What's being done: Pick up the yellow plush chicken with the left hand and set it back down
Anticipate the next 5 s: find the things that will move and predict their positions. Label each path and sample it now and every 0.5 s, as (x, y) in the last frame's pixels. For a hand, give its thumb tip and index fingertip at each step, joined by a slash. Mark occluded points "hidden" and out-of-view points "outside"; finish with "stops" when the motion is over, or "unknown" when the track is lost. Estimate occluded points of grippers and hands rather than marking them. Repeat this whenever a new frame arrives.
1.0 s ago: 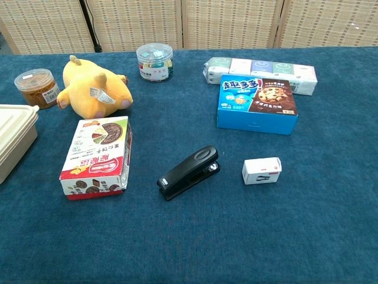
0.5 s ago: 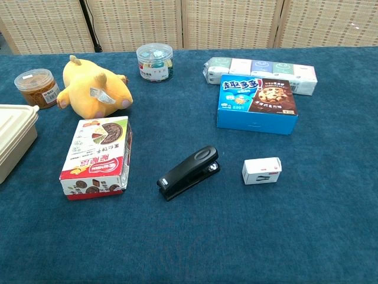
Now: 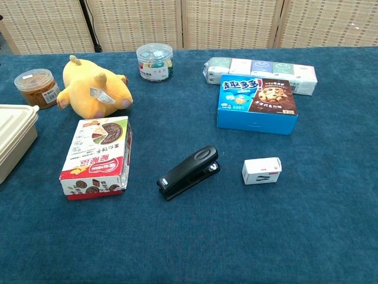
yellow plush chicken: (94, 89) (94, 89) (94, 89) (94, 89) (94, 90) (96, 89) (94, 89) (95, 90) (97, 90) (101, 89) (103, 87)
five-fingered robot hand: (0, 64)/(2, 17) (54, 49)/(66, 20) (112, 67)/(121, 41) (117, 70)/(122, 48) (126, 85)/(132, 62) (135, 107)/(155, 74) (135, 97)/(157, 61) (123, 75)/(135, 47) (119, 86)/(128, 62) (121, 101)/(133, 73) (124, 115)/(144, 82)

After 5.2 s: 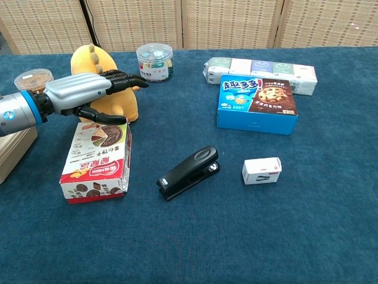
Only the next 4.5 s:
yellow plush chicken: (103, 86) (102, 84) (99, 89) (97, 90) (92, 91) (90, 90) stops
five-fingered robot hand: (125, 120)/(148, 85) (127, 123)/(153, 86) (124, 118)/(152, 80) (121, 110)/(142, 78) (118, 98)/(129, 71) (113, 80)/(120, 56) (99, 58)/(107, 32) (63, 66)/(75, 23) (27, 89)/(41, 27) outside

